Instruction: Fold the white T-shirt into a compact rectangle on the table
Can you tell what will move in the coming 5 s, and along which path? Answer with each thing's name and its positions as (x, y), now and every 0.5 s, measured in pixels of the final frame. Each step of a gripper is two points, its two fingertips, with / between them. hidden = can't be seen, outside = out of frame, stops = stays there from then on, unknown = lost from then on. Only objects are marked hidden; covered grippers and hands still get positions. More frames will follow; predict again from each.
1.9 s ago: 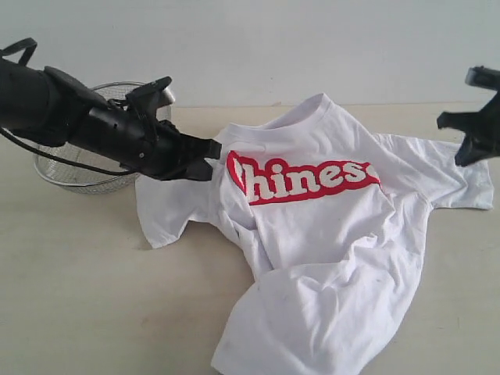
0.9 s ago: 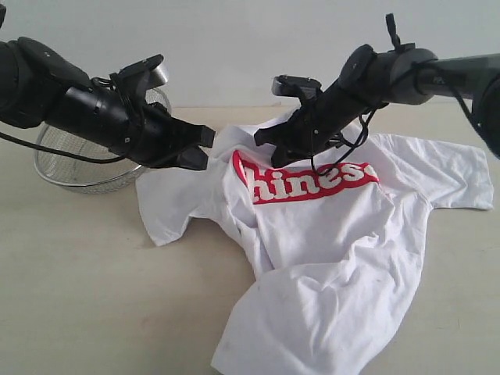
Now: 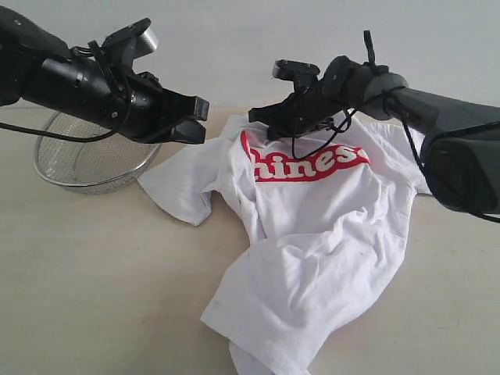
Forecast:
white T-shirt with red lettering: (311, 219) (311, 219) (311, 219) (311, 219) (311, 219) (311, 219) (311, 219) (311, 217) (312, 216) (320, 220) (329, 223)
robot's left gripper: (200, 135)/(203, 135) (199, 109)/(202, 109) (200, 107)/(202, 107) (204, 120)/(207, 120) (206, 126)/(209, 126) (207, 133)/(210, 132) (208, 135)/(210, 134) (208, 135)/(210, 134) (207, 136)/(210, 136) (208, 139)/(211, 139) (209, 145)/(212, 144)
robot's right gripper: (270, 136)/(270, 136) (272, 96)/(272, 96) (291, 102)/(291, 102) (328, 151)/(328, 151) (243, 289)/(266, 270) (217, 324)/(250, 288) (206, 350)/(242, 299) (229, 330)/(230, 329) (255, 288)/(255, 288) (333, 313)/(333, 313) (405, 353)/(405, 353)

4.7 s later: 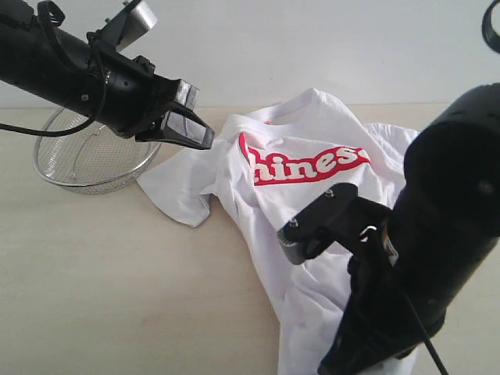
white T-shirt with red lettering: (325, 223) (331, 223) (331, 223) (331, 223) (331, 223) (329, 223) (315, 230) (305, 235) stops
robot's left gripper: (209, 141)/(211, 141) (212, 158)/(215, 158) (269, 262)/(271, 263) (302, 295)/(305, 296) (301, 308)/(304, 308) (278, 317)/(281, 318) (218, 321)/(220, 322) (171, 276)/(174, 276) (193, 262)/(195, 262) (199, 266)/(201, 266) (200, 267)/(202, 267)
robot's right gripper: (363, 344)/(363, 344) (401, 352)/(402, 351) (350, 347)/(385, 316) (362, 259)/(362, 259) (374, 259)/(374, 259) (395, 289)/(395, 289) (384, 325)/(384, 325) (381, 337)/(382, 337) outside outside (344, 373)/(344, 373)

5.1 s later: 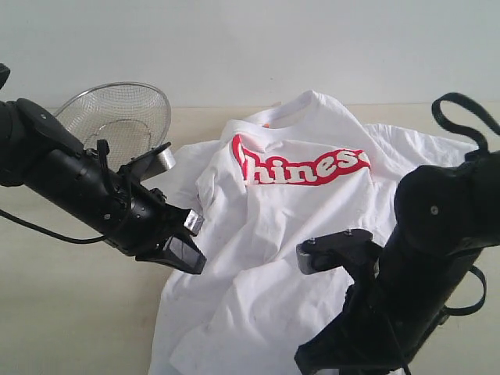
white T-shirt with red lettering: (303, 236) (305, 237) (315, 244) (319, 246) (319, 246) (319, 246) (318, 247) (312, 249) stops
robot's left gripper: (200, 267)/(202, 267) (200, 267)/(202, 267) (200, 268)/(202, 268) (203, 272)/(205, 272) outside outside outside outside (125, 363)/(127, 363) (152, 340)/(154, 340) (198, 171)/(201, 170)
robot's right gripper: outside outside outside (462, 306)/(463, 306) (455, 350)/(455, 350) outside outside (497, 365)/(497, 365) outside (428, 358)/(428, 358) (361, 178)/(361, 178)

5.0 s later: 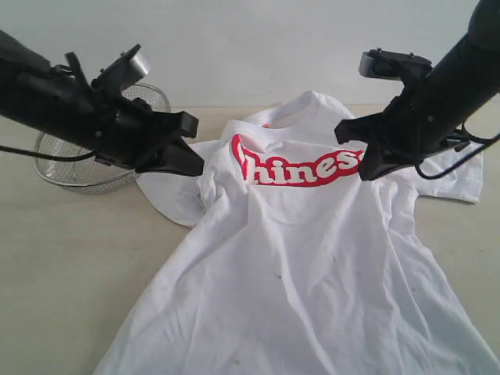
robot's left gripper: (198, 171)/(201, 170) (206, 166)/(208, 166) (210, 159)/(212, 159) (211, 163)/(213, 163) (203, 163)/(205, 163) (192, 160)/(194, 160) (195, 148)/(197, 148) (199, 175)/(201, 175) (188, 174)/(190, 174) (188, 181)/(190, 181) (186, 169)/(188, 170)
robot's right gripper: (361, 178)/(361, 178) (374, 155)/(375, 155) (375, 142)/(375, 142) (384, 158)/(384, 158) (397, 152)/(397, 152) (430, 151)/(430, 151) (399, 122)/(399, 122) (312, 132)/(312, 132) (274, 139)/(275, 139) (275, 144)/(275, 144) (275, 145)/(275, 145)

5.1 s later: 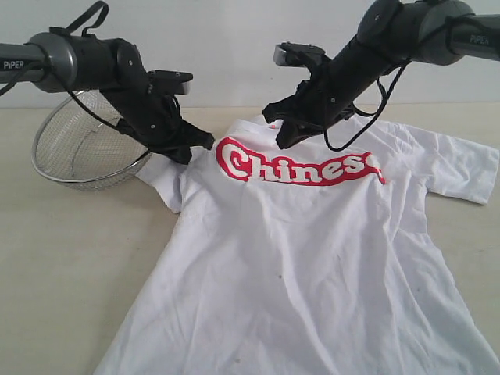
white T-shirt with red lettering: (312, 250) (312, 250) (312, 250) (325, 248) (325, 248) (325, 248) (325, 248) (325, 248) (328, 248) (333, 249) (337, 250)
robot's left gripper: (184, 159)/(186, 160) (182, 157)/(184, 157) (182, 158)/(184, 158) (181, 157)/(184, 158) (179, 135)/(181, 135) (187, 132)/(190, 132) (185, 251)/(188, 252) (197, 249)/(199, 249) (196, 229)/(199, 230) stops
robot's right gripper: (278, 145)/(278, 145) (387, 139)/(387, 139) (388, 171)/(389, 171) (419, 164)/(419, 164) (399, 120)/(399, 120) (414, 185)/(414, 185) (460, 330)/(460, 330) outside outside outside outside

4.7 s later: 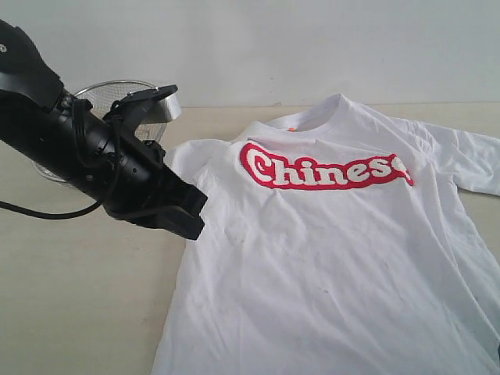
robot's left gripper: (196, 229)/(199, 230) (194, 230)/(197, 231) (196, 224)/(198, 225) (239, 130)/(242, 130) (221, 134)/(224, 134) (220, 138)/(223, 138) (220, 139)/(223, 139) (221, 139)/(223, 139) (221, 140)/(223, 140) (222, 145)/(224, 146) (225, 152)/(227, 152)
robot's right gripper: outside outside outside (392, 137)/(392, 137) (258, 113)/(258, 113) (259, 140)/(259, 140) (260, 144)/(260, 144) (259, 137)/(259, 137) (261, 132)/(261, 132) (323, 85)/(323, 85) (391, 147)/(391, 147)

